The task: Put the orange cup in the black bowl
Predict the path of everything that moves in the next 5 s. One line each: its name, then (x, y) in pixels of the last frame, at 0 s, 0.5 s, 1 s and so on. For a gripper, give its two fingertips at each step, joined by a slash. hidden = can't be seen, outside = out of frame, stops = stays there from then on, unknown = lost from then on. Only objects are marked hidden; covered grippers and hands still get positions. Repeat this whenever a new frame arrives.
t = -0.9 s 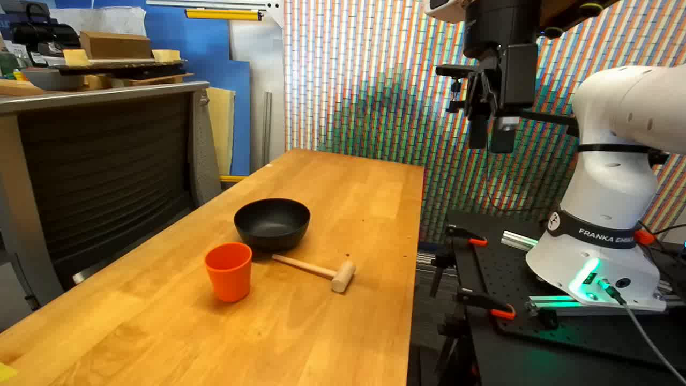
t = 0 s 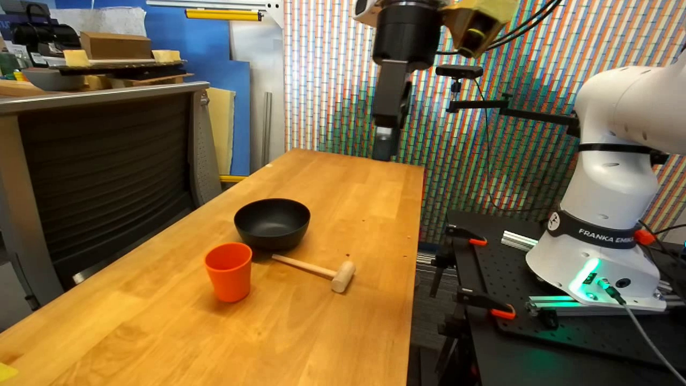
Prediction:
gripper: (389, 154)/(382, 161) (318, 185)/(294, 207) (271, 216)/(240, 244) (245, 228)/(211, 256) (242, 233)/(204, 257) (248, 236)/(207, 256) (253, 238)/(211, 257) (252, 239)/(208, 256) (244, 218)/(195, 232) (272, 222)/(228, 236) (282, 250)/(250, 267)

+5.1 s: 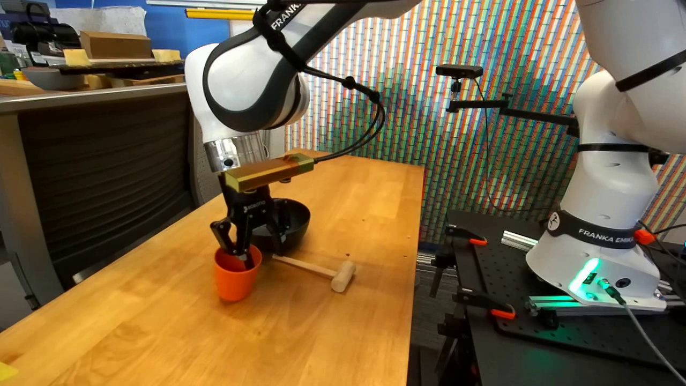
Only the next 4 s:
orange cup: (236, 272) (239, 274) (225, 265) (223, 212) (267, 184) (284, 208) (280, 221) stops
gripper: (281, 254)/(253, 269) (264, 261)/(258, 265) (248, 250)/(245, 251) (244, 198)/(241, 199) (286, 180)/(283, 181) (303, 205)/(300, 205) (299, 220)/(294, 220) (300, 216)/(269, 213) (342, 177)/(299, 181)

